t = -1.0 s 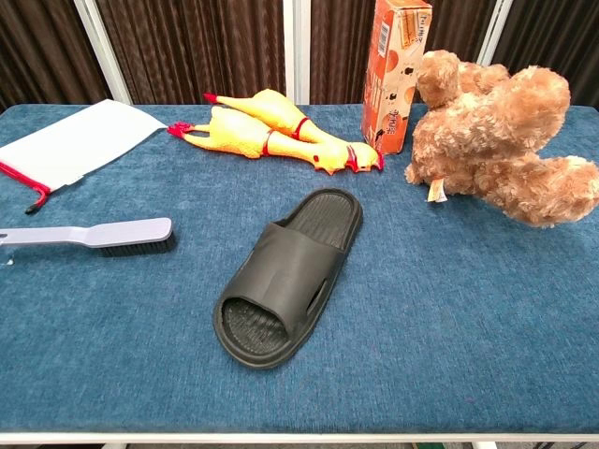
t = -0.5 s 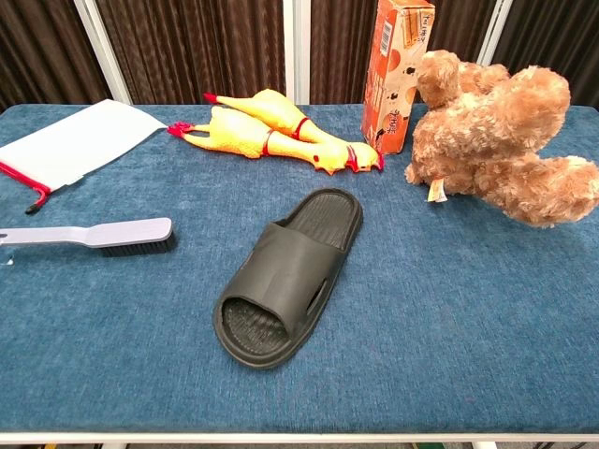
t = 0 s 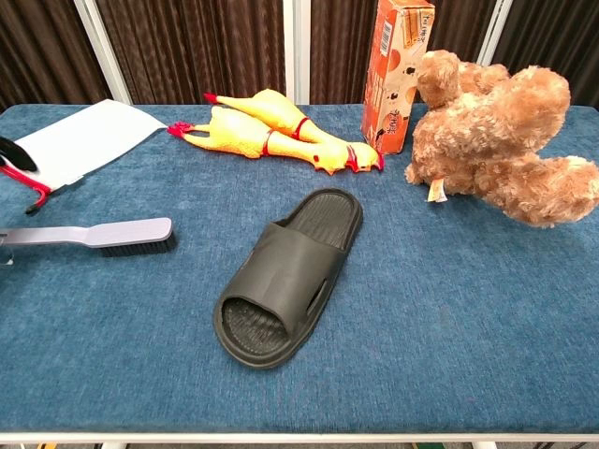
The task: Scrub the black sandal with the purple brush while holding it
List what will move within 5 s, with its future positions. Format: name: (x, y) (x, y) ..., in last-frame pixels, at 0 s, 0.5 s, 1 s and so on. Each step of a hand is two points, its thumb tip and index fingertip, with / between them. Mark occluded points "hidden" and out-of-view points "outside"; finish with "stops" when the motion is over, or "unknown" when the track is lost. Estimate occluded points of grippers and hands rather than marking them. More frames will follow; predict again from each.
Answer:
purple brush: (97, 237) (97, 237) (97, 237) (96, 230) (95, 192) (85, 157) (114, 222) (166, 221) (206, 222) (222, 243) (214, 232)
left robot hand: (0, 240)/(36, 169) (32, 268)/(63, 225) (52, 284)/(74, 248) (77, 262)/(79, 240) (97, 216)/(80, 200) (56, 197)/(84, 183) (88, 257)/(110, 248) (138, 251)/(159, 243) (177, 247)/(195, 239) (193, 268)/(213, 260) (185, 254)/(204, 245)
right robot hand: outside outside outside outside outside (579, 197)/(483, 68) (396, 223)/(287, 174) (364, 238)/(271, 197) (348, 242)/(272, 209) (343, 241)/(276, 214) (343, 237)/(278, 210)

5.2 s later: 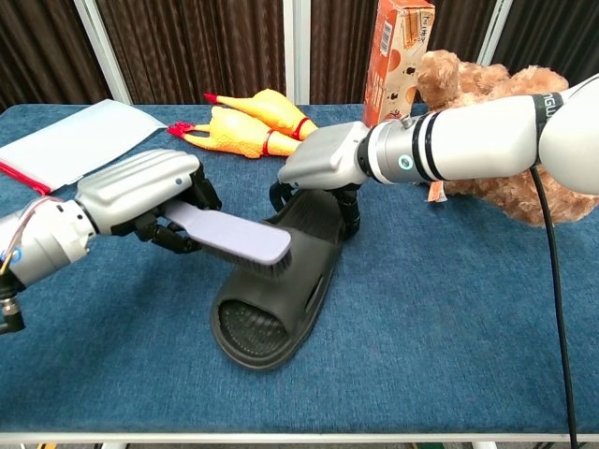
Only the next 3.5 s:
purple brush: (211, 228) (218, 227) (216, 238) (208, 216) (213, 257) (164, 239) (113, 212) (125, 229)
left robot hand: (183, 249)/(201, 240) (193, 245)/(208, 238) (184, 265)/(203, 253) (176, 237)/(194, 227) (179, 283)/(199, 271) (137, 268)/(157, 255) (91, 241)/(107, 223) (113, 256)/(139, 193)
right robot hand: (343, 236)/(278, 209) (341, 242)/(274, 216) (342, 239)/(275, 211) (343, 239)/(276, 211) (343, 239)/(278, 211) (349, 236)/(276, 206) (355, 210)/(260, 159) (368, 185)/(269, 123)

